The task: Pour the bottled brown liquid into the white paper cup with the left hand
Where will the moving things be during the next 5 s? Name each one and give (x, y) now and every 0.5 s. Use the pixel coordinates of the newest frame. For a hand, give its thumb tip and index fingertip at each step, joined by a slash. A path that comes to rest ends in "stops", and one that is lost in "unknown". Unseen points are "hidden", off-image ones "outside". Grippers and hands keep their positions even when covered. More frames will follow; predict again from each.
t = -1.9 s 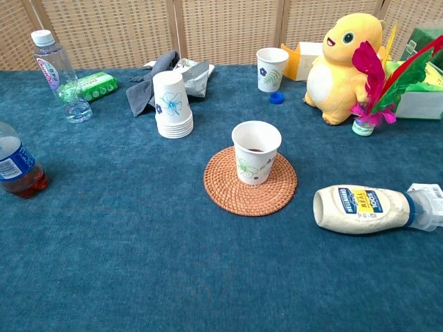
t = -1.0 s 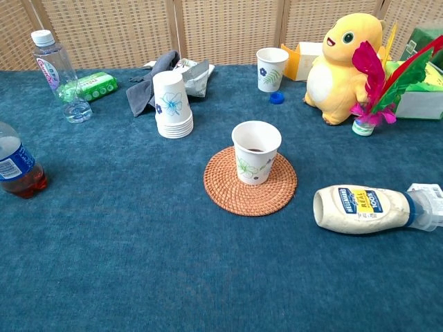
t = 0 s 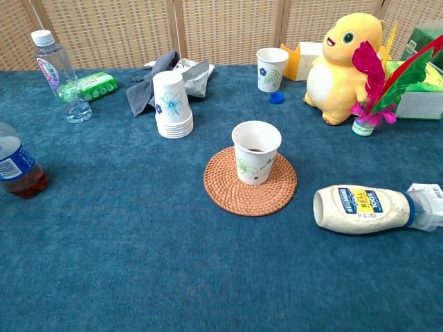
blue-labeled bottle of brown liquid: (12, 156) (12, 156) (13, 156) (15, 155) (17, 154) (18, 150) (14, 125) (27, 104) (56, 93) (95, 86) (126, 87)
left robot hand: outside outside (4, 171)/(8, 108) (21, 164)/(21, 108) (27, 158)/(35, 121) (29, 152)/(35, 122) (27, 132)/(36, 100) (42, 115)/(55, 82) (72, 106)/(87, 75) (109, 102)/(125, 71) (138, 106)/(155, 75)

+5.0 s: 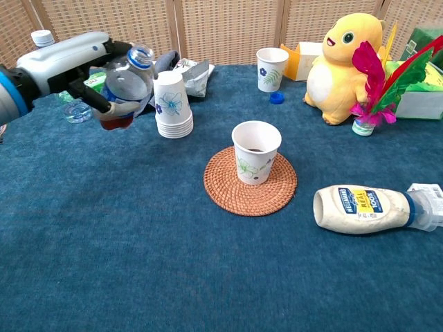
blue-labeled bottle of brown liquid: (126, 87) (154, 87) (173, 91) (186, 97) (189, 98) (195, 98) (202, 99) (209, 98) (215, 97) (215, 95) (223, 93)
left robot hand: (138, 106)/(155, 75) (167, 107)/(186, 76) (183, 113)/(205, 73) (193, 119)/(218, 74) (194, 120)/(222, 77) (199, 120)/(229, 78) (207, 120)/(238, 80) (210, 119)/(245, 80) (213, 117)/(251, 81) (212, 114)/(252, 82) (217, 113)/(260, 83)

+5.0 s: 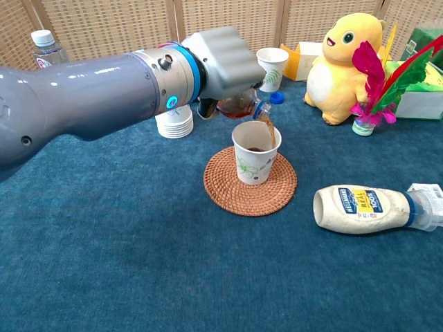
blue-labeled bottle of brown liquid: (223, 93) (223, 99) (215, 104) (194, 101) (156, 103) (102, 107) (39, 116) (6, 122) (0, 136) (0, 152) (0, 160)
left robot hand: (217, 113)/(260, 83) (219, 119)/(260, 86) (213, 125)/(250, 86) (201, 124)/(227, 76) (169, 125)/(188, 79) (114, 125)/(133, 88) (47, 120)/(59, 83) (8, 122)/(12, 84) outside outside outside

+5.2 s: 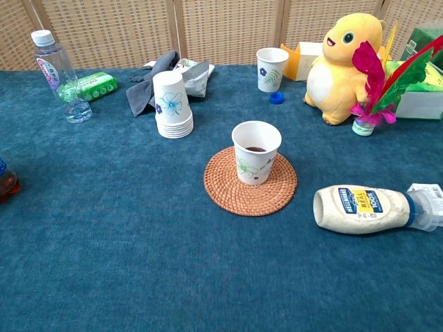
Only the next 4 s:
robot's left hand: (4, 131) (0, 125) outside outside outside outside outside outside outside

